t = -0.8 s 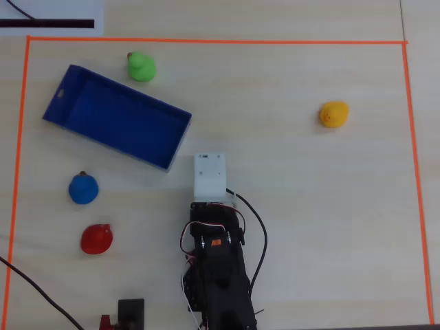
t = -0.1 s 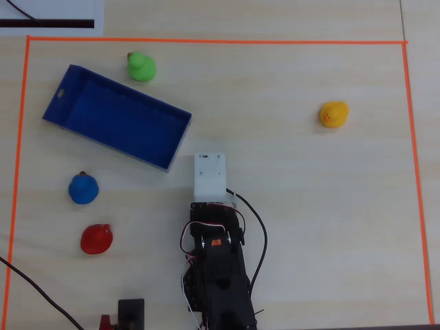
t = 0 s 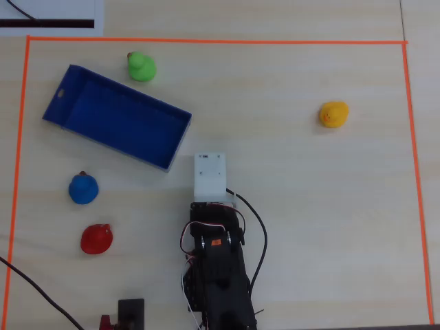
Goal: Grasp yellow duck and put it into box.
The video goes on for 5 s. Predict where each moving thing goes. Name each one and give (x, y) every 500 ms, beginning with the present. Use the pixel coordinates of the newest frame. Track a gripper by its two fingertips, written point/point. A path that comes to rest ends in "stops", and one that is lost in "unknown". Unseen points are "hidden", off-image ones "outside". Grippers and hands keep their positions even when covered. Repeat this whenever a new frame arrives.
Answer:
yellow rubber duck: (334, 114) (334, 114) (334, 114) (334, 114) (334, 114) (334, 114) (335, 114) (336, 113) (338, 112) (345, 115) (292, 118)
gripper: (208, 204)/(208, 204) (208, 204)/(208, 204) (208, 204)/(208, 204) (207, 204)/(206, 204) (235, 143)/(235, 143) (317, 124)/(316, 122) (341, 109)/(329, 96) (348, 115)/(330, 97) (346, 120)/(334, 109) (348, 118)/(345, 116) (297, 123)/(293, 120)

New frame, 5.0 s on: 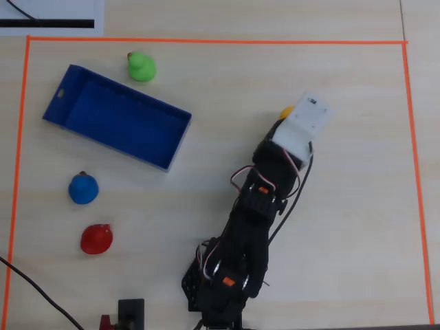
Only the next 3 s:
yellow rubber duck: (292, 118) (188, 107) (171, 117) (153, 128) (144, 133) stops
gripper: (297, 123)/(293, 120) (195, 111)/(191, 110) (148, 144)/(144, 144) (150, 118)/(141, 118) (175, 92)/(172, 91) (213, 161)/(213, 161) (207, 203)/(207, 203)

